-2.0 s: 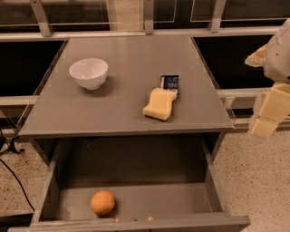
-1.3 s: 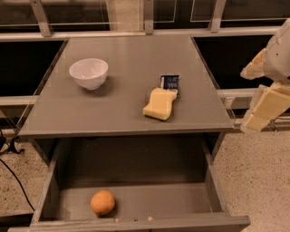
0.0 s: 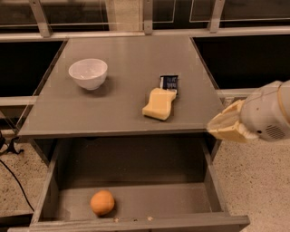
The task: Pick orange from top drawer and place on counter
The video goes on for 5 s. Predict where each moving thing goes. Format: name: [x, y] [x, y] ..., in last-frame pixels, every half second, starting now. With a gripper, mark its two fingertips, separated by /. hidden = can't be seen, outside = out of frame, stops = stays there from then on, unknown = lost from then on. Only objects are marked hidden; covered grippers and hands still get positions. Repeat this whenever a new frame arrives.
robot gripper: [208, 126]/[208, 130] [191, 130]/[192, 134] [184, 132]/[185, 137] [180, 136]/[182, 141] [171, 148]/[172, 152] [160, 156]/[161, 160] [150, 160]/[150, 164] [142, 165]/[143, 169] [139, 170]/[140, 174] [133, 178]/[134, 182] [126, 185]/[127, 189]

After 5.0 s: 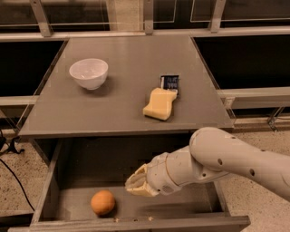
robot gripper: [126, 185]/[127, 189] [123, 186]/[124, 190] [120, 185]/[121, 190] [121, 170]/[116, 207] [125, 155]/[116, 222] [119, 160]/[110, 218] [112, 171]/[108, 203] [110, 174]/[106, 203] [109, 175]/[104, 207] [107, 175]/[101, 212] [106, 175]/[98, 217]

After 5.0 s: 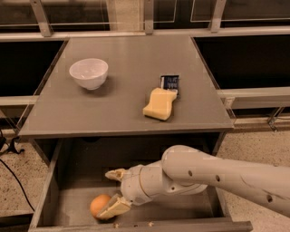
orange: [102, 207] [102, 207] [102, 208] [102, 208] [101, 209] [101, 209] [101, 207] [98, 196] [95, 179] [84, 138] [73, 116]
robot gripper: [106, 175]/[98, 217] [103, 181]/[97, 219] [100, 186]/[95, 222] [97, 192]/[94, 224] [96, 195]/[93, 224] [95, 197]/[93, 223] [95, 193]/[92, 221] [92, 182]/[88, 210] [90, 165]/[85, 194] [79, 125]/[73, 153] [68, 103]/[63, 131]

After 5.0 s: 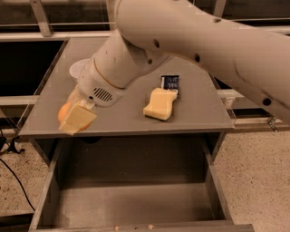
orange: [73, 116] [79, 117] [84, 113] [90, 106] [100, 104] [111, 106] [119, 110] [121, 111] [122, 111] stops
robot gripper: [68, 103]/[63, 131] [73, 103]/[68, 132] [79, 99]/[74, 127] [85, 93]/[80, 121] [96, 91]/[90, 118] [108, 92]/[100, 117] [117, 97]/[107, 120] [120, 98]/[109, 120] [121, 98]/[109, 120] [122, 98]/[110, 121] [125, 99]/[113, 123]

